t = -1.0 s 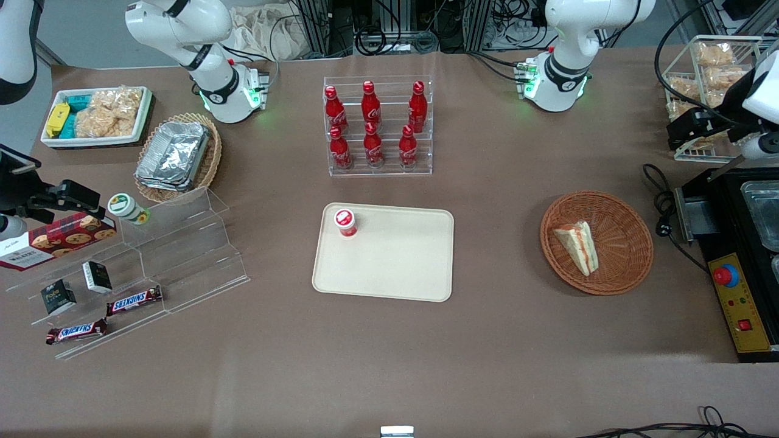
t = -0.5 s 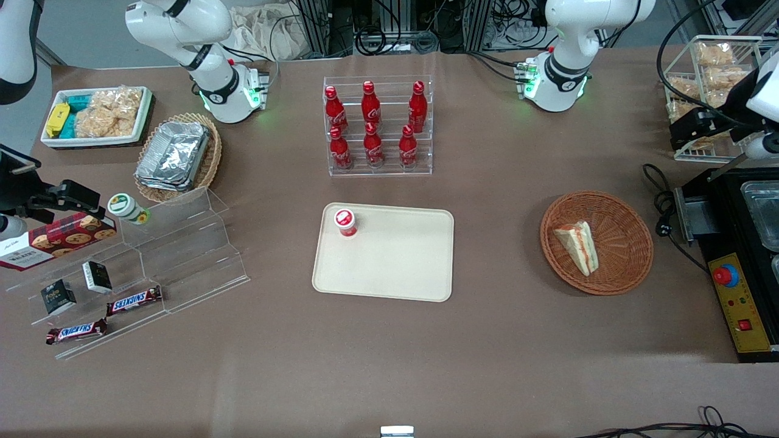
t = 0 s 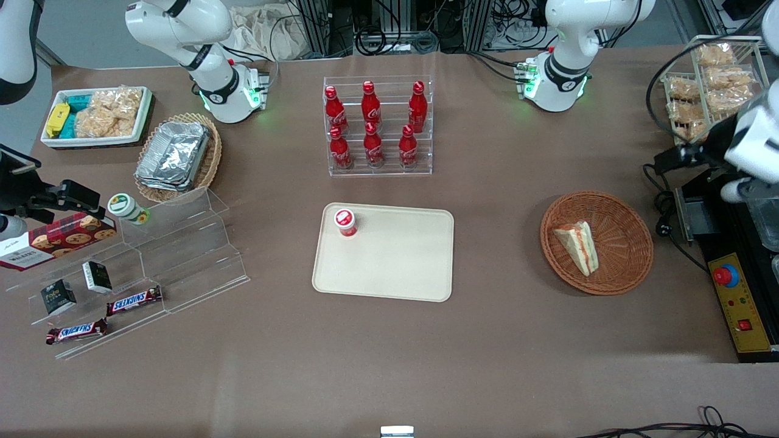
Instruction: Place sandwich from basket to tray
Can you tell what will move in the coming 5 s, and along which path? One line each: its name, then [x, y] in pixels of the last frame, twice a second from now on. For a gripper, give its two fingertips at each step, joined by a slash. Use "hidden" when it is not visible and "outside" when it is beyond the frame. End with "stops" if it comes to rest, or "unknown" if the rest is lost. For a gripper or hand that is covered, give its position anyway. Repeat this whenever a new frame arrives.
wrapped triangular sandwich: [578, 247] [578, 247] [578, 247] [580, 248] [586, 251] [595, 249] [632, 209] [593, 161] [511, 160] [471, 196] hidden
gripper: [660, 177]/[707, 169] [615, 233]/[653, 221] [576, 249]/[608, 236] [561, 252]/[591, 241] [570, 252]/[581, 248] [591, 253]/[601, 249] [627, 208]/[640, 205] [589, 159]/[604, 156] [496, 148]/[511, 144] [445, 201]/[458, 199] [430, 240]/[441, 238]

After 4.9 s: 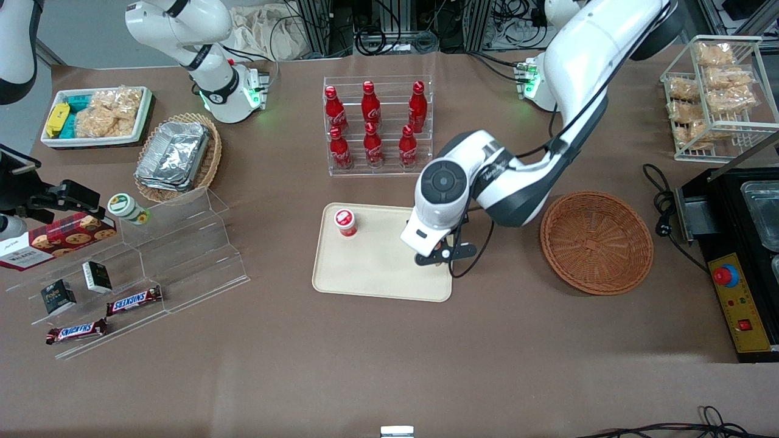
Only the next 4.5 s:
gripper: [431, 237]/[442, 235] [434, 260]/[443, 258] [431, 263]/[444, 260] [428, 265]/[443, 261] [419, 263]/[434, 259] [407, 266]/[436, 258] [434, 273]/[468, 255] [517, 267]/[552, 240] [587, 255]/[629, 235] [667, 216]/[717, 206]

